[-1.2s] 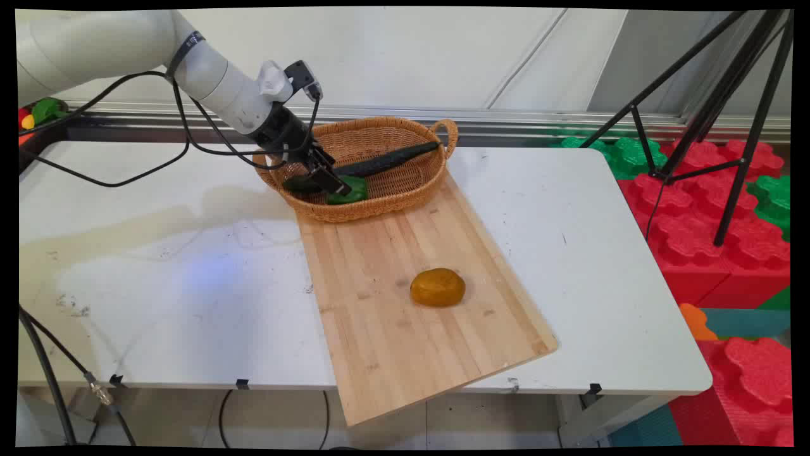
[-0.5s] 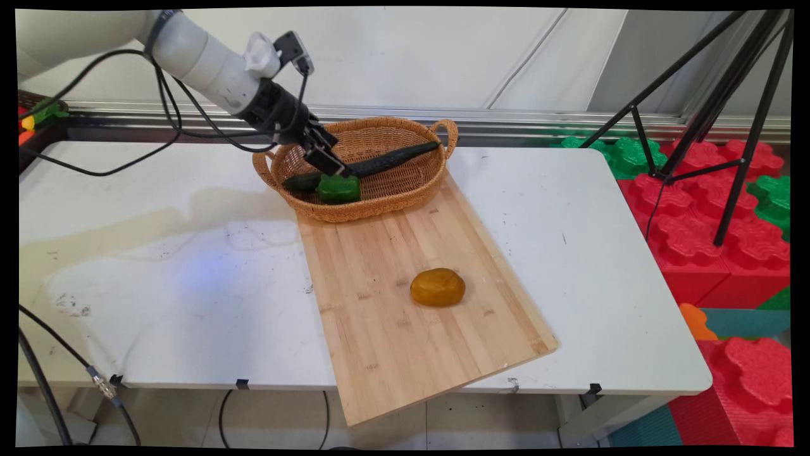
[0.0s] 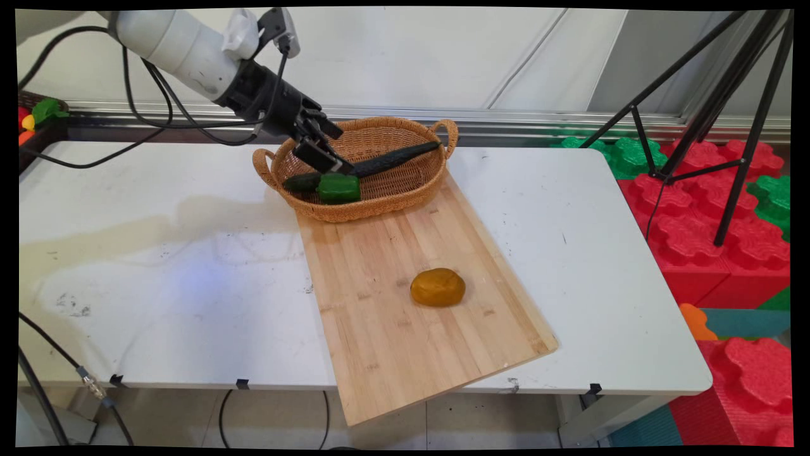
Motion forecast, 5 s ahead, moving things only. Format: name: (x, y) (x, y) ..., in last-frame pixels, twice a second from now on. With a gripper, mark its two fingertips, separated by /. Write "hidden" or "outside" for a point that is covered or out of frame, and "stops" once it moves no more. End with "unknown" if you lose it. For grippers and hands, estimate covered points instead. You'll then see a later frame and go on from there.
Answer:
brown potato: (438, 288) (438, 288) (438, 288) (438, 288) (438, 288) (438, 288) (439, 288) (439, 285) (437, 273) (428, 248) (407, 205)
black robot gripper: (349, 171)/(340, 133) (369, 196)/(364, 154) (394, 233)/(389, 190) (410, 261)/(406, 218) (421, 283)/(417, 240) (432, 305)/(429, 262) (439, 307)/(434, 270) (442, 304)/(435, 271) (440, 292)/(433, 260) (432, 268)/(424, 236) (410, 225)/(403, 194)

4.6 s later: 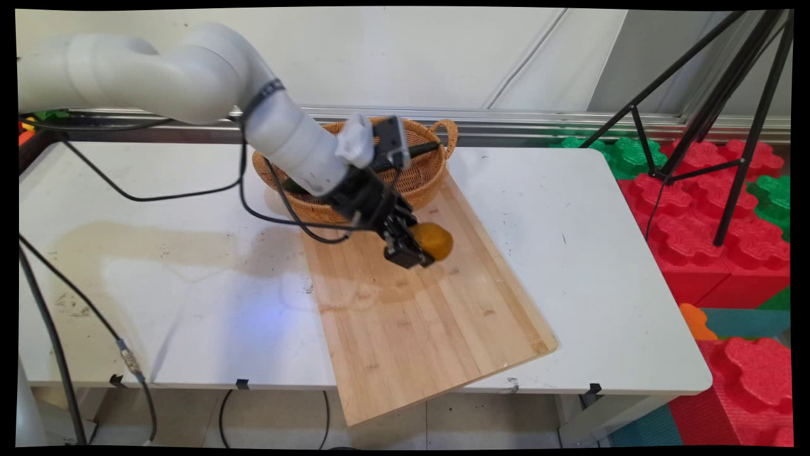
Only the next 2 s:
brown potato: (425, 242) (403, 196) (384, 155) (380, 137) (383, 147)
black robot gripper: (429, 262)/(421, 231) (405, 216)/(399, 185) (389, 175)/(382, 146) (385, 156)/(378, 130) (389, 162)/(382, 139)

